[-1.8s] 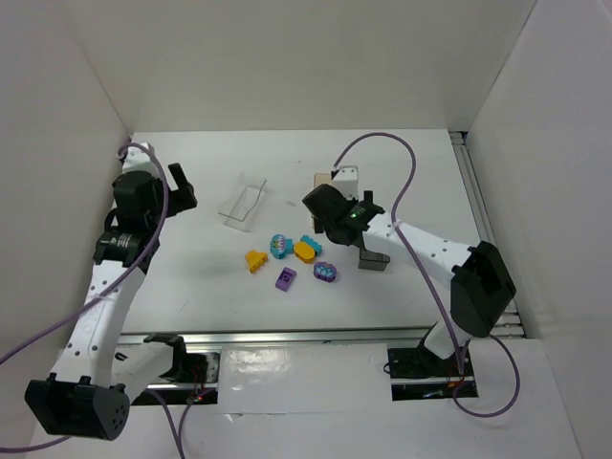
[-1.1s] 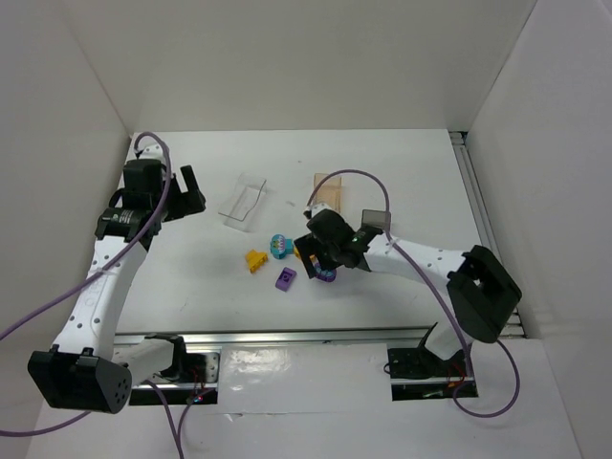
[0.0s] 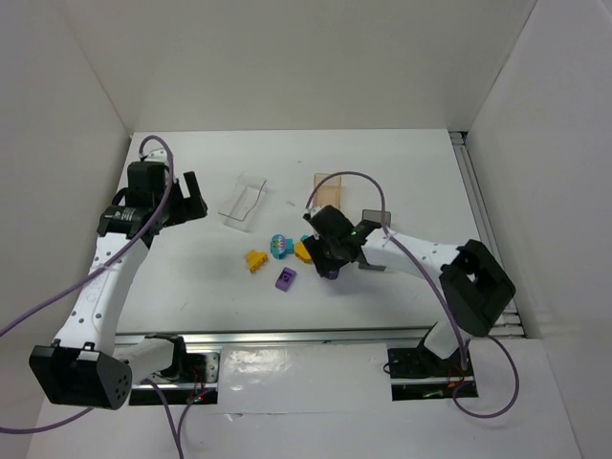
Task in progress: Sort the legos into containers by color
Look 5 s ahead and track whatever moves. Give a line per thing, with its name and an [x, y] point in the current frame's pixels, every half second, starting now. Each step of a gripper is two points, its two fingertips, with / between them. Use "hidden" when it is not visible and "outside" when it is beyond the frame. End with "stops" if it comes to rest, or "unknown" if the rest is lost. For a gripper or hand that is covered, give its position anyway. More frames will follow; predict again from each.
purple rounded printed lego: [329, 270] [332, 210] hidden [329, 195] [329, 195] hidden hidden hidden [326, 194] [326, 194] hidden
small purple lego brick: hidden [344, 234] [344, 234] hidden hidden hidden hidden hidden [320, 210] [320, 210] hidden
purple sloped lego brick: [286, 279] [286, 279] [286, 279] [286, 279] [286, 279] [286, 279] [286, 279] [286, 279] [285, 280] [284, 279] [313, 231]
robot's right gripper: [319, 270]/[334, 261] [323, 200]/[341, 197] [326, 198]/[343, 197] [325, 239]/[349, 240] [335, 239]/[354, 242] [336, 225]/[347, 227] [315, 198]/[337, 199] [296, 245]/[324, 241] [273, 276]/[301, 273] [275, 277]/[286, 276] [305, 226]/[318, 226]

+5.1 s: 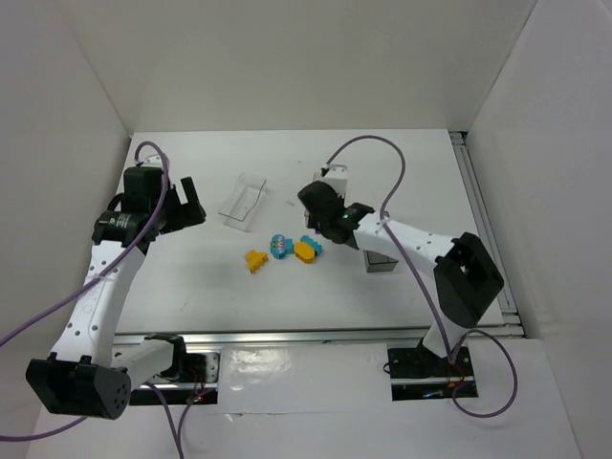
purple sloped lego brick: [317, 225] hidden [318, 208] stops
long teal lego brick: [312, 245] [312, 245] hidden [312, 245] [321, 259] [322, 260] hidden hidden [300, 270] stops
robot's left gripper: [168, 221]/[201, 213] [172, 223]/[205, 213] [178, 230]/[208, 221] [179, 229]/[209, 221] [180, 229]/[210, 221] [183, 230]/[213, 222] [189, 231]/[218, 223] [191, 231]/[220, 223] [191, 231]/[220, 223] [193, 235]/[222, 227] [200, 236]/[227, 228]
robot's right gripper: [315, 217]/[327, 218] [314, 192]/[338, 193] [268, 241]/[297, 231] [269, 249]/[296, 236] [293, 252]/[320, 239] [307, 259]/[335, 252] [275, 288]/[302, 278] [288, 270]/[316, 255] [286, 261]/[312, 247] [283, 264]/[311, 254] [287, 261]/[309, 256]

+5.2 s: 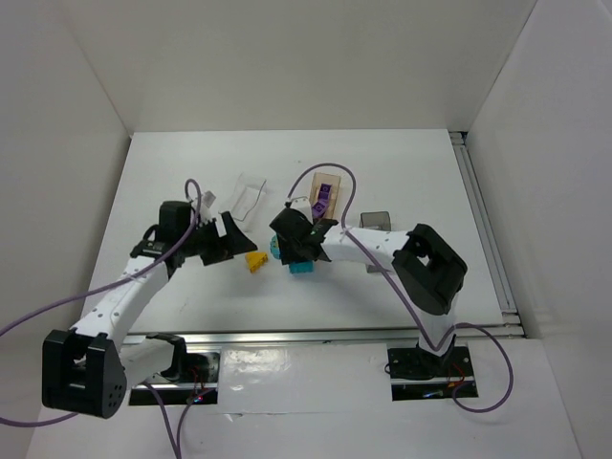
yellow oval printed lego: [299, 255] [296, 239] [294, 235] [295, 235] [300, 234] [304, 232] [317, 222] [372, 223] [379, 241] [382, 252] [382, 252]
long teal lego brick: [301, 267] [295, 253] [290, 248] [290, 249] [294, 246] [301, 242] [290, 252] [273, 222] [259, 211] [245, 195] [248, 196]
robot's left gripper: [234, 255]/[255, 247] [259, 266]/[272, 258] [271, 262]/[283, 253] [277, 249]/[289, 243] [283, 244]/[289, 242] [289, 240]/[295, 238] [281, 252]/[288, 249] [261, 221]/[270, 219] [250, 208]/[260, 206] [236, 192]/[246, 190] [234, 188]/[245, 185]
robot's right gripper: [289, 256]/[311, 252] [285, 239]/[308, 240] [277, 231]/[299, 235] [278, 230]/[299, 235] [282, 229]/[302, 235] [293, 224]/[311, 232] [308, 212]/[326, 222] [363, 209]/[383, 219] [364, 220]/[392, 232] [373, 201]/[401, 213] [369, 204]/[396, 216]

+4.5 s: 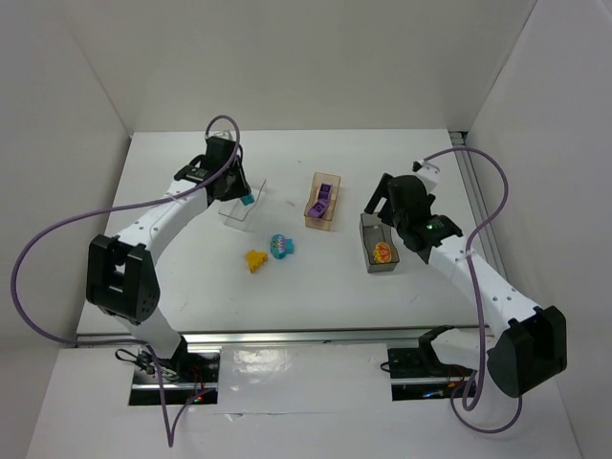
long yellow lego brick: [258, 262] [258, 262] [258, 262] [258, 262] [255, 263] [263, 257] [267, 254] [268, 254] [268, 254] [271, 255] [275, 257]
small yellow lego brick: [251, 256] [251, 256] [251, 256] [251, 256] [249, 260] [256, 257] [260, 256] [260, 256] [260, 256] [263, 257] [267, 259]
small teal lego brick: [289, 246] [289, 246] [289, 246] hidden hidden hidden [293, 233] hidden hidden hidden hidden
robot's left gripper: [237, 193]/[246, 190] [232, 190]/[247, 185] [224, 200]/[248, 193] [205, 256]/[227, 245] [181, 250]/[202, 234] [200, 244]/[220, 232] [228, 251]/[251, 243] [208, 246]/[229, 234] [205, 248]/[227, 235] [209, 251]/[229, 239] [231, 253]/[251, 242]
robot's right gripper: [373, 201]/[401, 214] [368, 204]/[396, 216] [335, 221]/[363, 225] [263, 277]/[289, 264] [244, 273]/[269, 256] [281, 267]/[305, 256] [270, 256]/[293, 249] [264, 253]/[282, 244] [266, 266]/[282, 255] [266, 262]/[274, 257] [275, 266]/[281, 262]

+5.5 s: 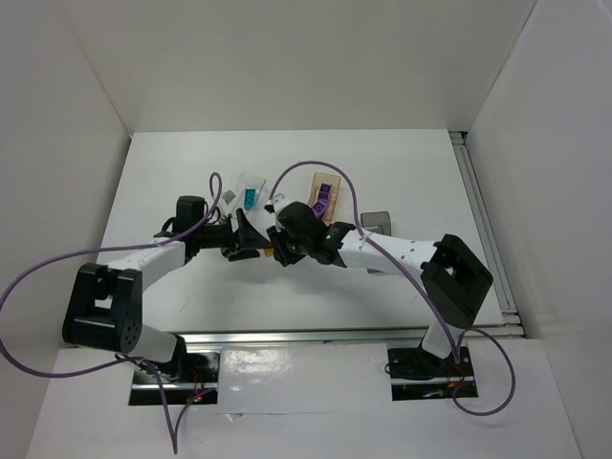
long yellow lego brick: [277, 251] [277, 251] hidden [279, 245] [296, 239] [343, 222] [379, 229] [375, 237] [370, 239] hidden hidden
small yellow lego brick: [269, 251] [269, 251] hidden [271, 246] [276, 244] [285, 238] [322, 224] [359, 225] [378, 229] hidden hidden
robot's left gripper: [259, 254]/[270, 245] [266, 252]/[271, 248] [267, 250]/[267, 250] [268, 247]/[268, 247] [272, 248]/[272, 248] [271, 245]/[271, 245] [319, 226]/[319, 226] [356, 228]/[356, 228] [363, 226]/[389, 225] [282, 215]/[299, 213] [207, 235]/[231, 224]
robot's right gripper: [275, 257]/[282, 252] [275, 257]/[282, 253] [276, 261]/[292, 251] [283, 246]/[295, 240] [278, 247]/[284, 244] [312, 228]/[318, 228] [381, 225]/[392, 229] [387, 219]/[416, 229] [416, 202]/[445, 218] [349, 216]/[377, 221] [295, 234]/[322, 239]

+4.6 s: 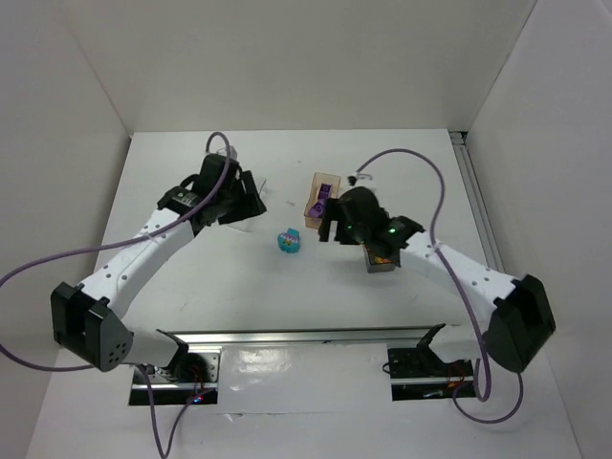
teal oval printed lego: [289, 244] [289, 244] [289, 244] [289, 244] [290, 243] [290, 232] [292, 230] [293, 229] [295, 228] [290, 236] [259, 216]
small teal lego brick: [293, 233] [293, 233] hidden hidden hidden hidden hidden hidden hidden [299, 209] [302, 204]
robot's left gripper: [243, 215]/[265, 210] [198, 229]/[221, 217] [200, 235]/[222, 223] [202, 236]/[223, 225] [208, 238]/[233, 226] [258, 254]/[277, 245] [277, 237]/[293, 229] [277, 232]/[294, 228] [284, 228]/[287, 227] [280, 235]/[284, 234] [253, 228]/[258, 226]
robot's right gripper: [321, 230]/[350, 232] [291, 229]/[317, 236] [283, 225]/[305, 232] [288, 228]/[301, 233] [285, 229]/[295, 233] [288, 214]/[299, 218] [289, 212]/[300, 215] [289, 211]/[299, 214] [292, 209]/[302, 213] [296, 205]/[306, 210] [301, 197]/[311, 201]

